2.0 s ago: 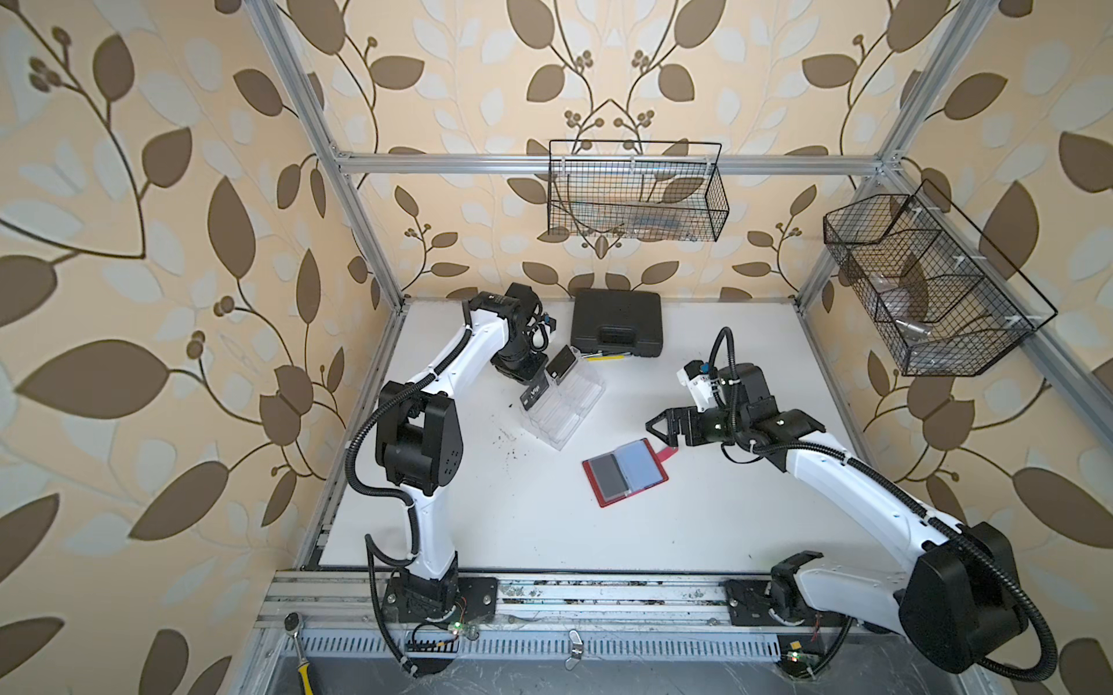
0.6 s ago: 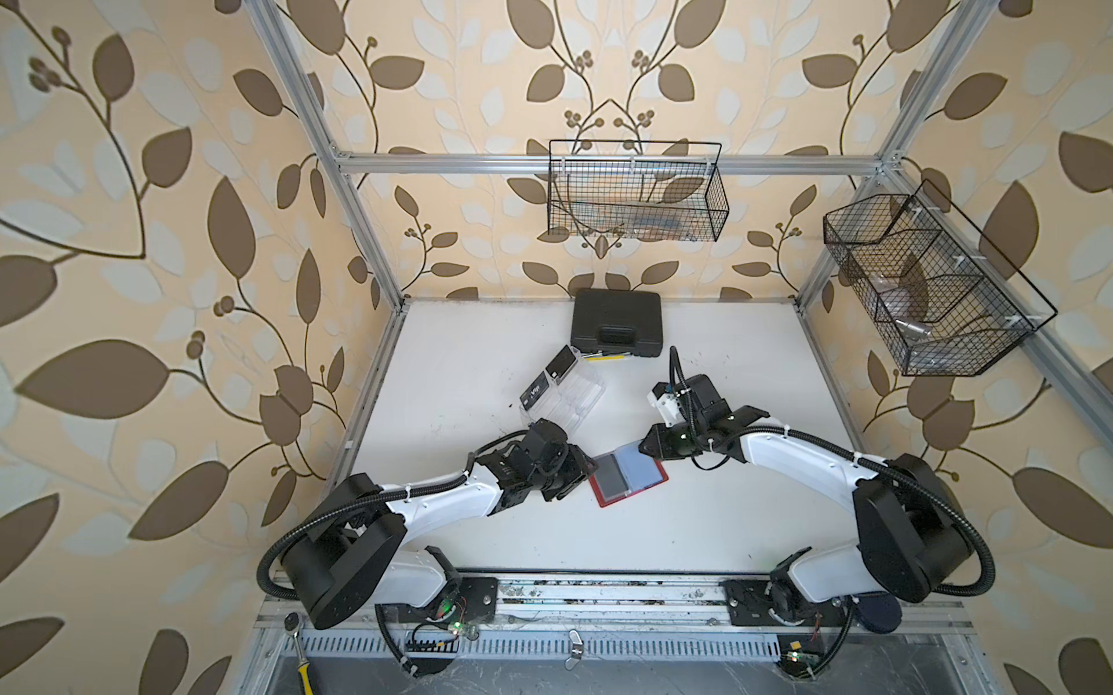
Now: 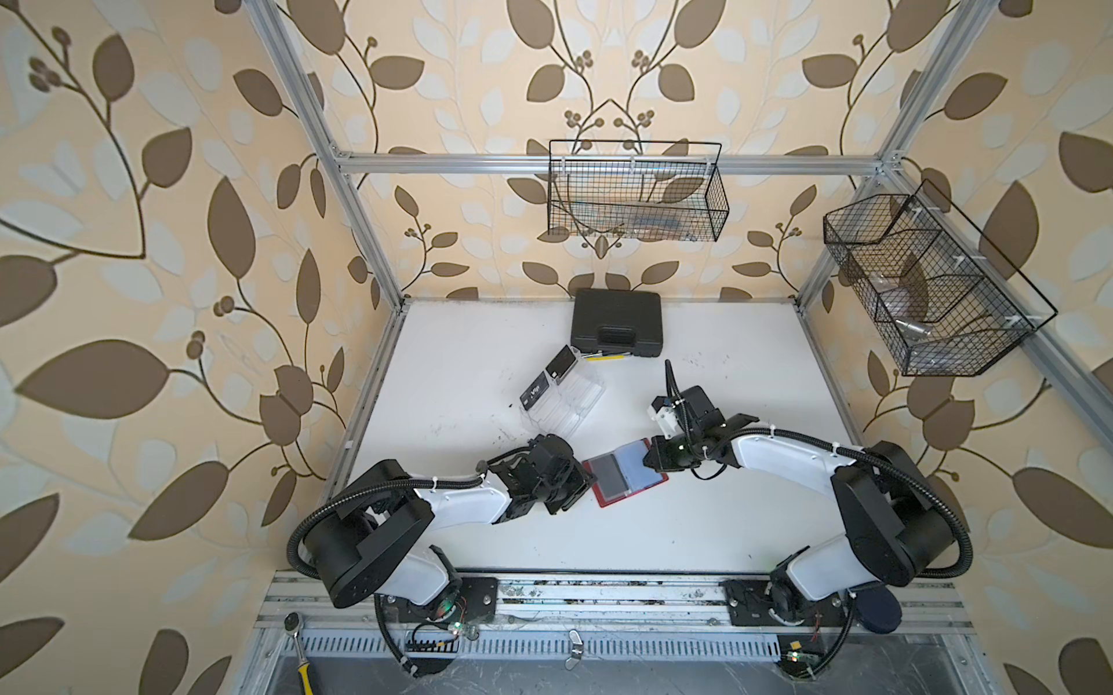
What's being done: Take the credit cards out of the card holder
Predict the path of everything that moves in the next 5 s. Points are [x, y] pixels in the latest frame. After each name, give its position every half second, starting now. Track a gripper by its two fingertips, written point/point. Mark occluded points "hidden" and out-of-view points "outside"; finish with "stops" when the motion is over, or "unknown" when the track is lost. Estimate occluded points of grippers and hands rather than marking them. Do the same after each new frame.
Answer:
red card holder: [626, 471] [628, 469] [632, 465] [635, 463] [641, 462] stops
black credit card: [607, 476] [612, 473] [618, 467] [621, 465] [627, 459] [631, 456] stops
robot's left gripper: [584, 489]/[595, 478] [596, 481]/[600, 477] [607, 474]/[607, 473] [612, 466]/[612, 466] [623, 458]/[624, 457] [631, 457]/[633, 454] stops

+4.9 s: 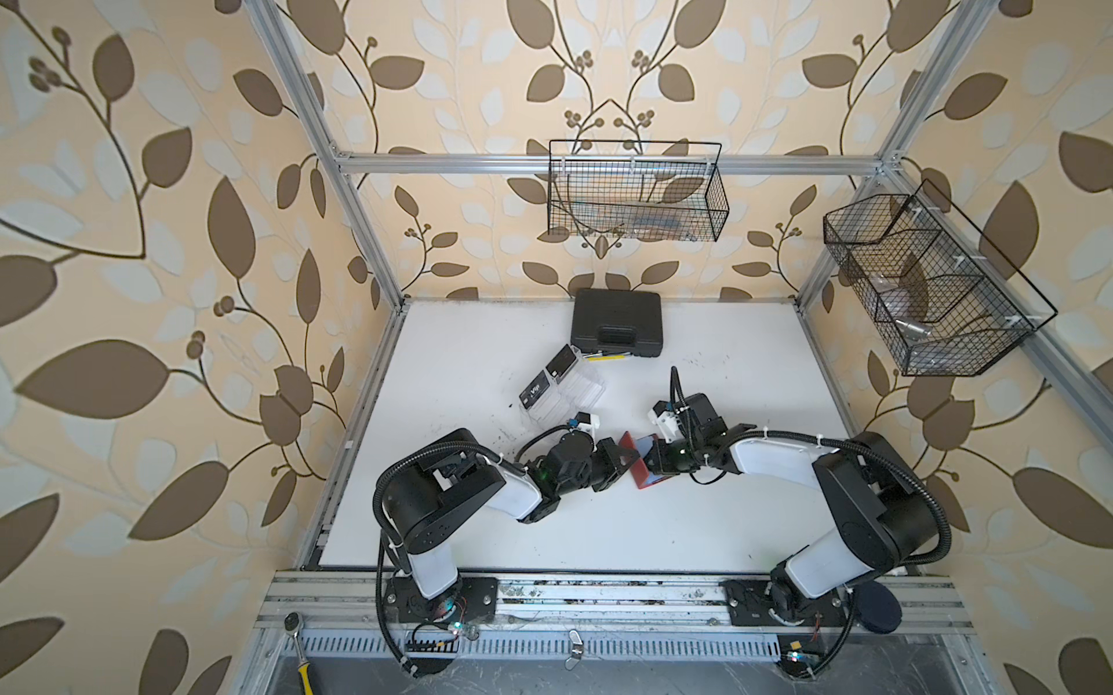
robot's left gripper: [638, 455]/[639, 455] [638, 457]/[639, 457] [643, 453]/[643, 452] [619, 463]/[620, 463] [626, 434]/[631, 431] [621, 471]/[629, 466] stops
robot's right gripper: [642, 466]/[643, 466] [647, 466]/[648, 466] [661, 466]/[666, 467] [675, 464]/[684, 467] [667, 453]/[670, 453] [662, 460]/[663, 460] [660, 462]/[661, 463] stops

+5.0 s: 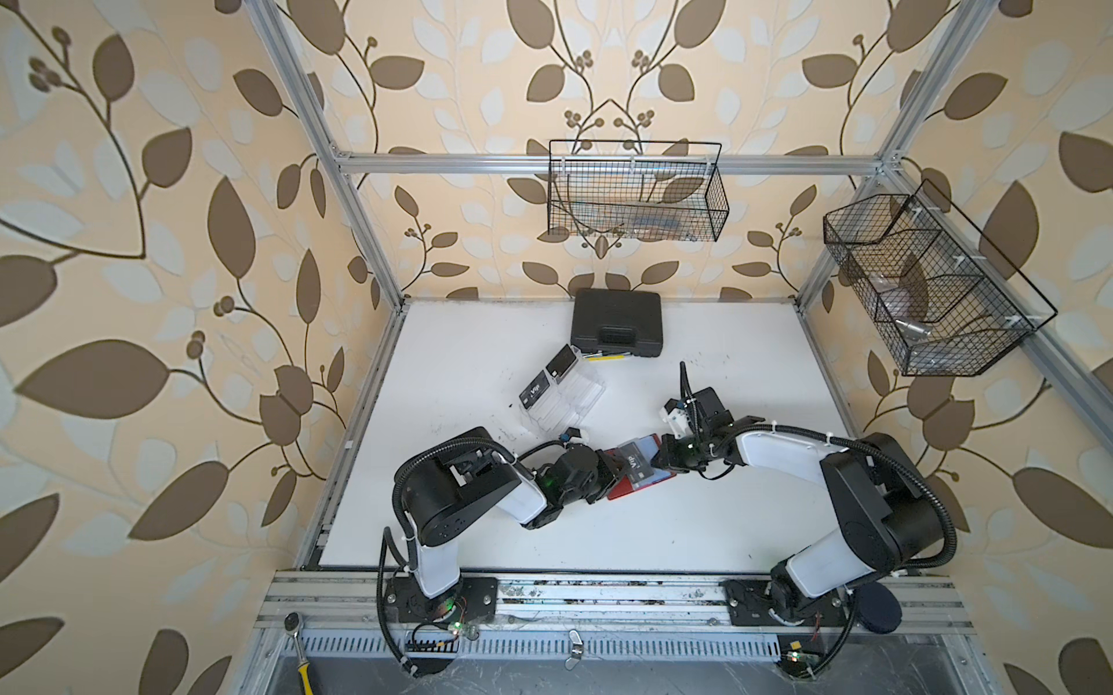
black credit card: [633, 462] [628, 464] [619, 464] [610, 457] [597, 436] [584, 408] [567, 390] [552, 380] [542, 375] [537, 380] [534, 386]
robot's left gripper: [623, 469]/[628, 464] [627, 465]/[628, 465] [616, 471]/[616, 471] [604, 452]/[605, 452] [591, 439]/[592, 439] [582, 409]/[582, 409] [560, 386]/[561, 386] [550, 378]/[551, 378] [544, 375]/[545, 375] [537, 377]/[538, 377] [533, 379]/[533, 379]
robot's right gripper: [652, 464]/[652, 464] [650, 464]/[651, 464] [650, 464]/[651, 464] [652, 464]/[654, 464] [641, 445]/[674, 444] stops

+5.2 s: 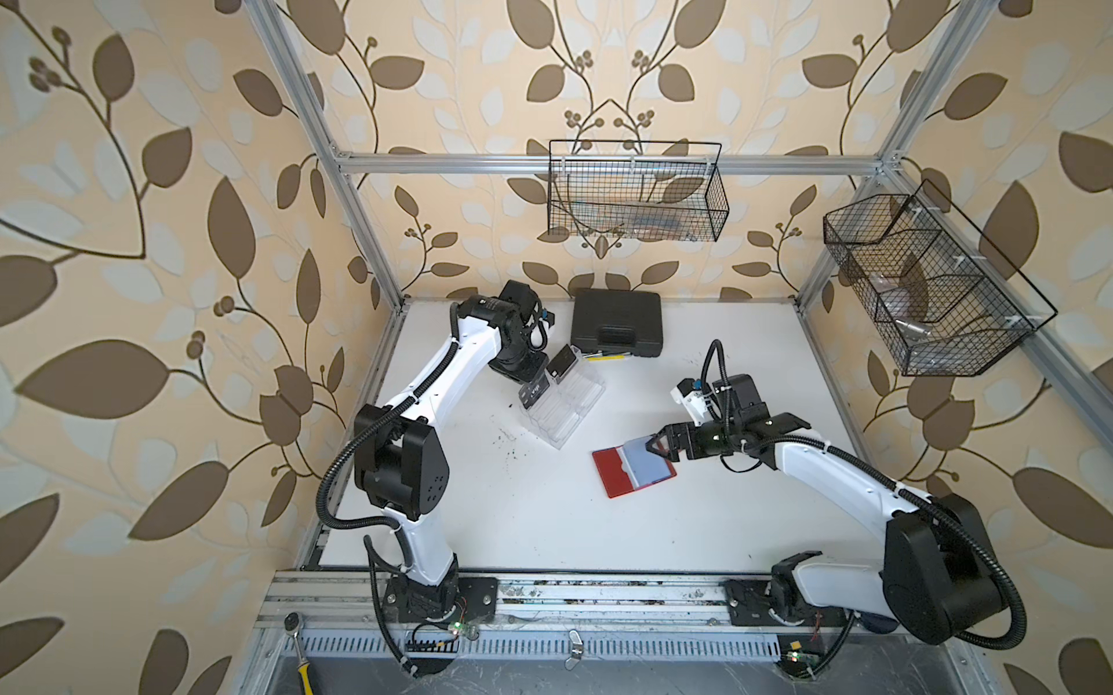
robot's left gripper: [532, 379]/[533, 380] [532, 381]/[532, 381] [533, 383]/[533, 384] [533, 386]/[534, 386] [529, 383]/[535, 386] [514, 349]/[534, 356] [452, 338]/[504, 339] [415, 397]/[468, 385] [411, 430]/[461, 413] [416, 423]/[465, 408] [413, 419]/[459, 405]
robot's right gripper: [647, 446]/[676, 442] [648, 446]/[676, 442] [647, 447]/[675, 443] [647, 446]/[675, 443] [647, 447]/[673, 443] [647, 446]/[674, 443] [652, 433]/[681, 431] [677, 413]/[714, 414] [709, 406]/[752, 409] [728, 419]/[775, 422] [732, 424]/[780, 424]

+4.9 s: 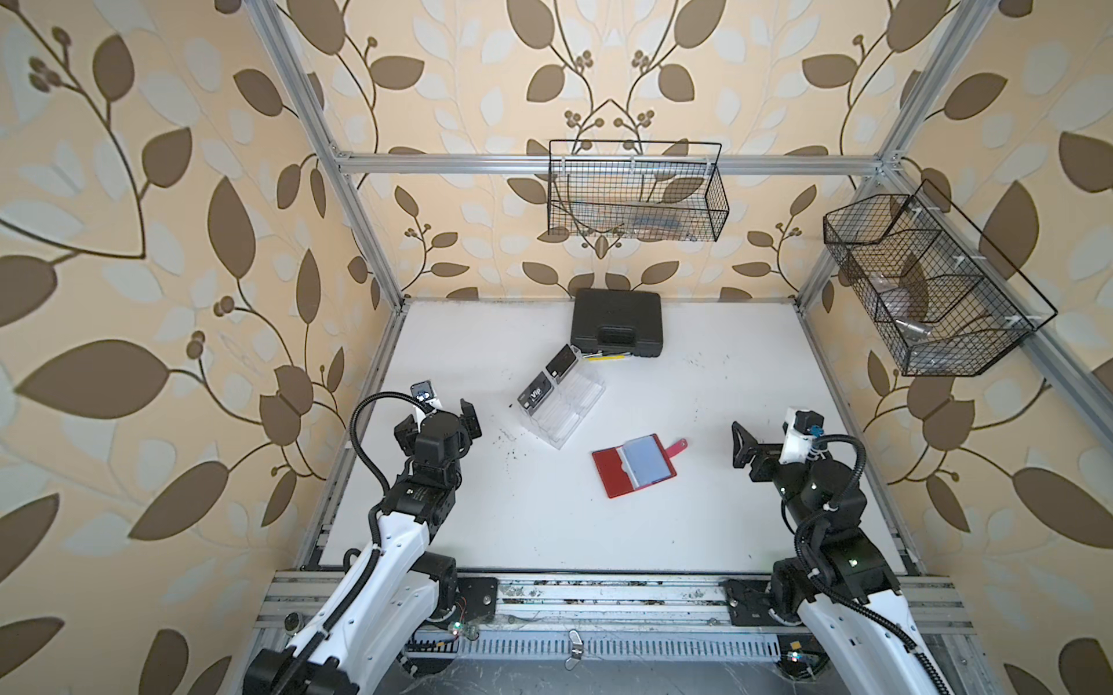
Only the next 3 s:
robot's left gripper: [414, 417]/[461, 403] [416, 415]/[459, 402] [433, 412]/[474, 404] [446, 410]/[485, 404] stops
robot's right gripper: [734, 424]/[781, 424] [724, 422]/[770, 422] [724, 427]/[770, 428] [729, 411]/[774, 412] [716, 405]/[759, 401] stops

